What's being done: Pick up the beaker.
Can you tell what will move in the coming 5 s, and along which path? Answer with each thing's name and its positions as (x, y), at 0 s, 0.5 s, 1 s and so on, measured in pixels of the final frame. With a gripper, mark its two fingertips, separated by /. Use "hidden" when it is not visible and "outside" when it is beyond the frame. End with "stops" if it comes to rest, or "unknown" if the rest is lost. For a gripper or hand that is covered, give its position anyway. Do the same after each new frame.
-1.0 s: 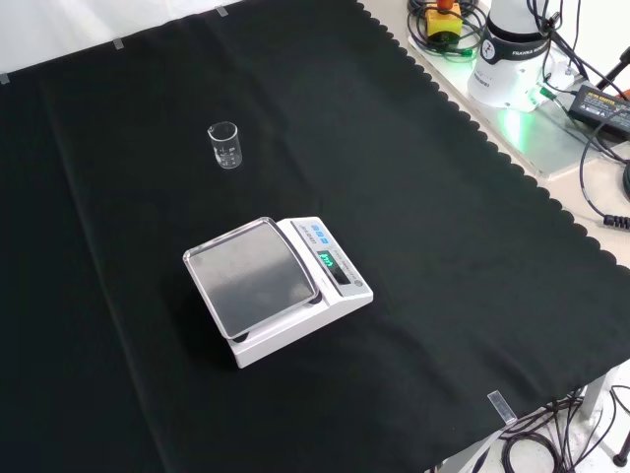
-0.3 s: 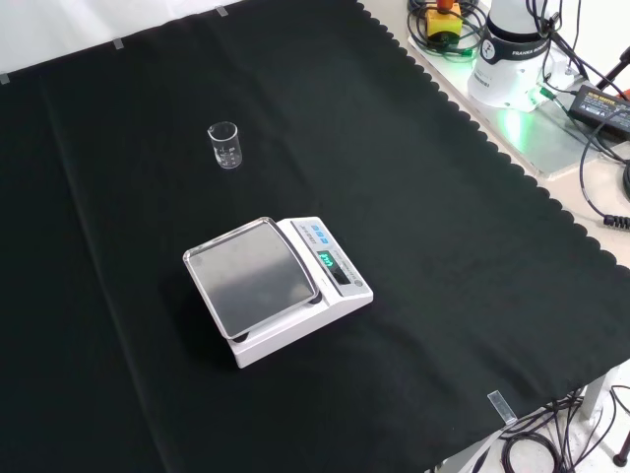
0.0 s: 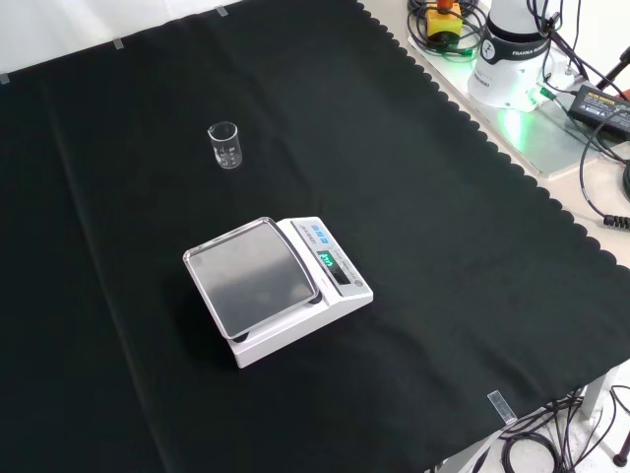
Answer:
robot gripper: outside outside outside (197, 15)/(275, 32) (180, 56)/(253, 67) (172, 100)/(238, 105) (169, 138)/(231, 140) (171, 146)/(233, 149) (177, 143)/(239, 147) (183, 138)/(246, 149) (186, 141)/(246, 155)

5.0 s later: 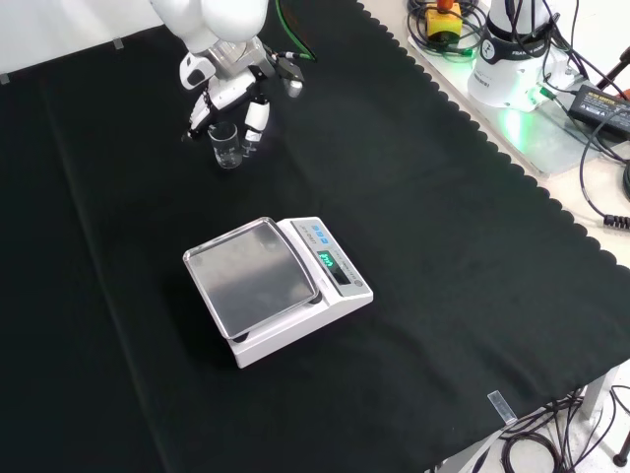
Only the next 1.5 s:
robot gripper: (186, 141)/(246, 155) (195, 145)/(245, 152) (201, 145)/(244, 150) (201, 143)/(243, 148)

